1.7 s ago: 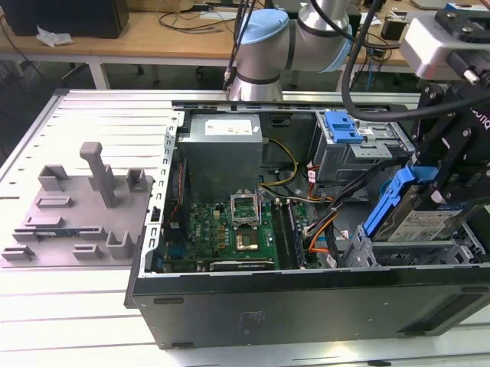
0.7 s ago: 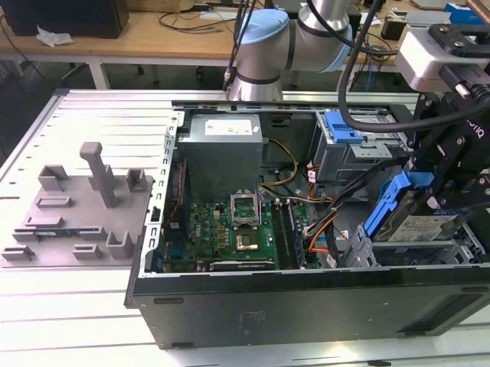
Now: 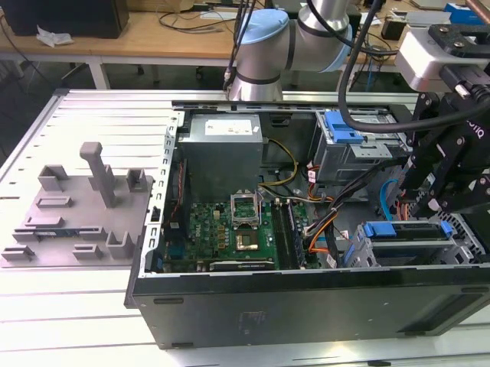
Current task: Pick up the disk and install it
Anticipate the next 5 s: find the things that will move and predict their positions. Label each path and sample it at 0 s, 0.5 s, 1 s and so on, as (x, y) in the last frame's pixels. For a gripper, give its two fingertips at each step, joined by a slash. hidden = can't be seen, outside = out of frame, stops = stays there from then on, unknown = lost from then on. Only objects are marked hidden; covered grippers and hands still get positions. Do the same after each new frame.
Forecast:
gripper: (408, 189)/(420, 214) (408, 189)/(420, 214) (408, 189)/(420, 214) (403, 184)/(415, 208) (394, 168)/(405, 188) (387, 156)/(397, 174) (385, 153)/(396, 171) (385, 151)/(396, 167) (385, 152)/(394, 169) (387, 152)/(396, 167) (390, 149)/(400, 162)

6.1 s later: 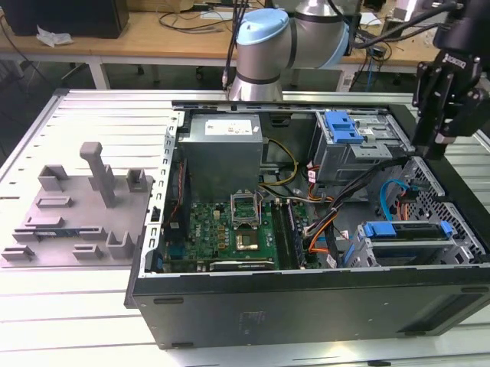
gripper: (421, 147)/(433, 159) (426, 154)/(438, 167) (426, 158)/(438, 171) (425, 160)/(436, 173) (423, 163)/(431, 176) (422, 169)/(428, 177) (421, 173)/(427, 182) (419, 177)/(425, 185) (417, 181)/(423, 189) (417, 186)/(419, 188) (417, 186)/(419, 189)

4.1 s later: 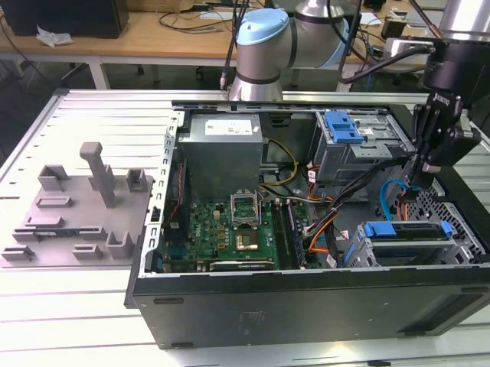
gripper: (417, 182)/(421, 188) (417, 186)/(419, 188) (417, 186)/(419, 189) (417, 187)/(419, 189) (417, 189)/(418, 191) (418, 189)/(420, 191) (420, 189)/(421, 192) (421, 194)/(423, 197) (421, 196)/(423, 199) (423, 193)/(425, 196) (425, 193)/(426, 197)

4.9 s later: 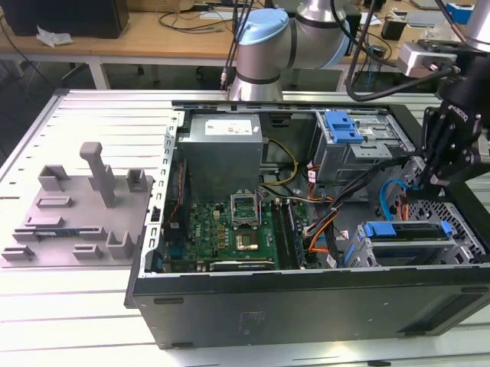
black power connector with orange and red wires: (413, 198) (414, 201) (415, 204) (416, 205) (417, 207) (418, 210) (419, 212) (419, 214) stops
gripper: (424, 192)/(426, 196) (425, 198)/(427, 201) (425, 202)/(427, 206) (426, 203)/(428, 207) (427, 206)/(430, 210) (428, 208)/(431, 212) (430, 211)/(432, 215) stops

